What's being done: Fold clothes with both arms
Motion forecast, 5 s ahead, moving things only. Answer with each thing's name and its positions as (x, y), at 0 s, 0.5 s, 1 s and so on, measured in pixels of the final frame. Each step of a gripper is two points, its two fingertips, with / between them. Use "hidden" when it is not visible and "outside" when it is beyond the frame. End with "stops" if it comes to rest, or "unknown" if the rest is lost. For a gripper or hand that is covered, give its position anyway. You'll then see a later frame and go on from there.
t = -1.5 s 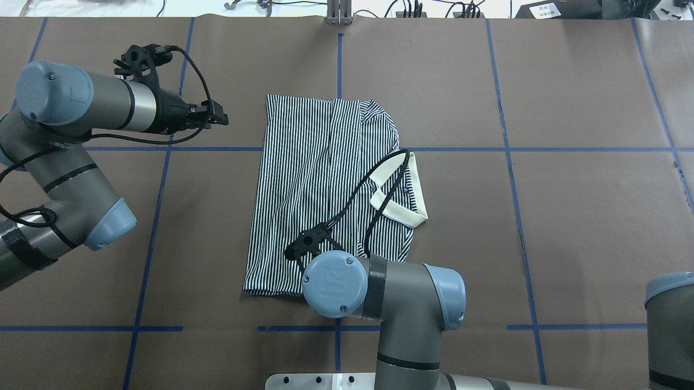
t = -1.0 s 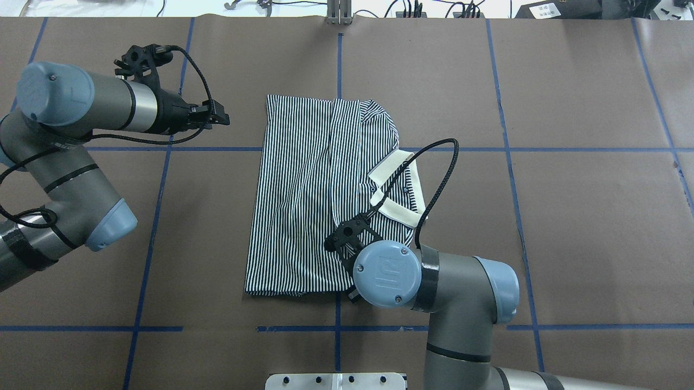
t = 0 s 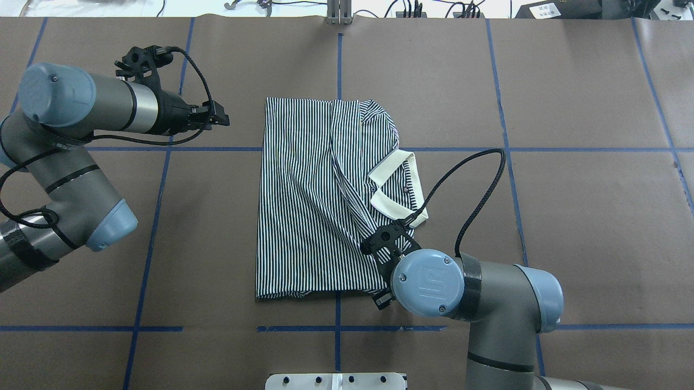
robot's left gripper: (212, 125)/(228, 121) (210, 124)/(226, 120) (184, 137)/(200, 133) (179, 139)/(195, 136) (180, 139)/(196, 135) (181, 139)/(196, 135) (182, 138)/(198, 135) (184, 138)/(200, 134) (183, 138)/(199, 134) (167, 144)/(183, 140) (161, 147)/(177, 143)
robot's right gripper: (396, 286)/(410, 277) (371, 244)/(409, 225) (336, 202)/(373, 187) (334, 196)/(364, 183) (340, 198)/(360, 189) (349, 192)/(350, 192) (363, 184)/(364, 183) (388, 194)/(395, 191) (382, 179)/(408, 169) (339, 145)/(375, 134) (335, 135)/(370, 125)

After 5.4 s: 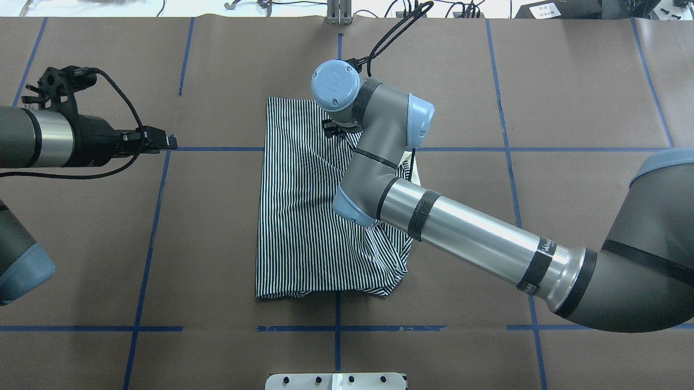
robot's left gripper: (160, 147)/(176, 143) (158, 148)/(175, 144) (159, 148)/(176, 144) (157, 151)/(174, 147) (153, 159)/(170, 155) (154, 158)/(172, 154) (156, 157)/(173, 153) (156, 156)/(173, 152) (156, 156)/(173, 152) (157, 156)/(175, 152) (177, 168)/(194, 159)
robot's right gripper: (344, 133)/(378, 123) (372, 117)/(405, 105) (423, 102)/(456, 86) (409, 104)/(444, 90) (389, 167)/(429, 170) (383, 229)/(417, 245) (383, 253)/(412, 271) (379, 260)/(402, 274) (386, 264)/(395, 270) (392, 267)/(393, 268) (401, 271)/(403, 272)

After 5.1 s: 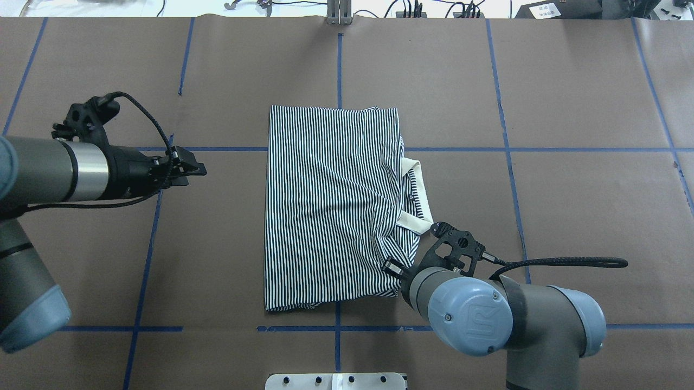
striped shirt with white collar: (340, 206) (343, 211) (343, 211) (343, 211) (343, 211) (343, 212) (344, 217) (345, 221) (344, 196) (349, 190) (349, 187)
robot's left gripper: (189, 180)/(206, 170) (244, 251)/(267, 237) (258, 287)/(283, 273) (262, 306)/(286, 294) (263, 311)/(285, 300) (272, 308)/(280, 304) (277, 307)/(277, 307) (272, 293)/(272, 292) (267, 214)/(268, 214) (274, 176)/(275, 175) (269, 135)/(273, 134)
robot's right gripper: (404, 274)/(406, 275) (408, 280)/(410, 281) (408, 281)/(410, 282) (407, 282)/(408, 283) (407, 282)/(408, 283) (407, 282)/(409, 283) (408, 286)/(410, 287) (418, 278)/(420, 279) (409, 195)/(410, 196) (402, 148)/(403, 149) (394, 113)/(405, 119)

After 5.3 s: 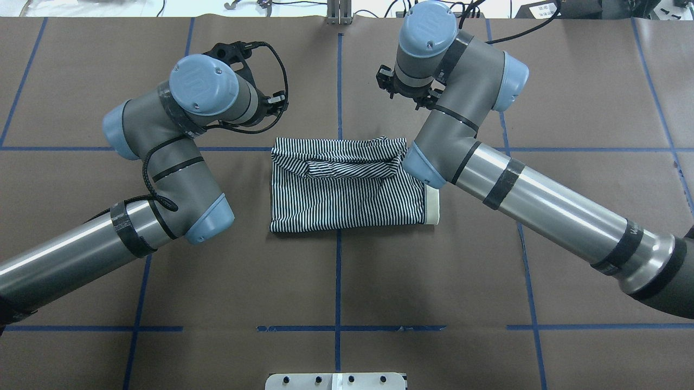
robot's left gripper: (257, 118)/(276, 112) (288, 146)/(291, 145) (304, 196)/(304, 196) (311, 162)/(311, 162) (294, 100)/(294, 100) (266, 90)/(267, 90) (218, 86)/(218, 86) (204, 93)/(204, 93) stops
robot's right gripper: (394, 96)/(417, 106) (399, 95)/(435, 111) (402, 98)/(438, 115) (418, 108)/(454, 124) (424, 111)/(460, 128) (392, 143)/(428, 162) (357, 189)/(369, 194) (336, 180)/(336, 180) (340, 157)/(340, 157) (375, 102)/(375, 102) (382, 98)/(382, 98)

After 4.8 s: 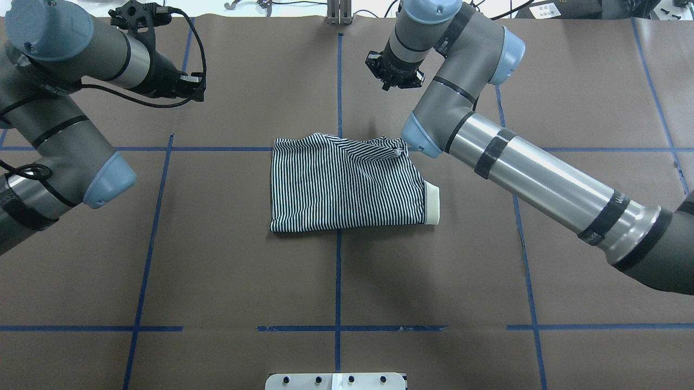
robot's left gripper: (201, 97)/(202, 97) (202, 99)/(202, 99) (204, 98)/(204, 98) (204, 98)/(204, 98) (204, 99)/(204, 99) (239, 113)/(239, 113) (277, 146)/(278, 146) (306, 161)/(306, 161) (304, 146)/(304, 146) (283, 108)/(284, 108) (215, 79)/(216, 79)
robot's right gripper: (385, 89)/(385, 89) (367, 141)/(367, 141) (371, 173)/(371, 173) (384, 147)/(384, 147) (396, 123)/(396, 123) (442, 95)/(442, 95) (512, 86)/(512, 86) (535, 90)/(535, 90) (545, 99)/(545, 99) (547, 102)/(547, 102) (576, 98)/(576, 98)

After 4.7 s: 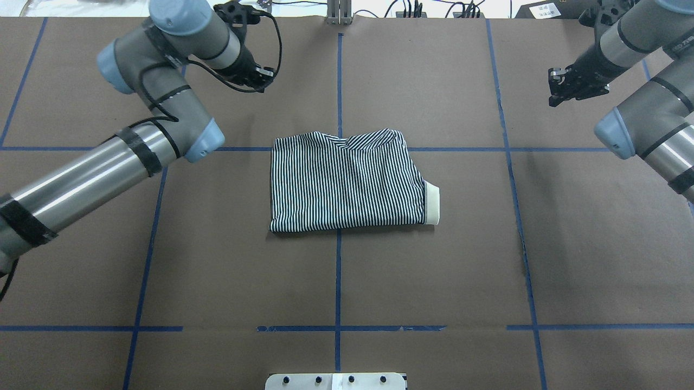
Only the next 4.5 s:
robot's left gripper: (262, 91)/(263, 91) (170, 74)/(170, 74) (19, 64)/(26, 66) outside outside outside outside outside outside outside
robot's right gripper: (551, 103)/(551, 103) (605, 95)/(606, 95) (689, 107)/outside outside outside outside outside outside stops

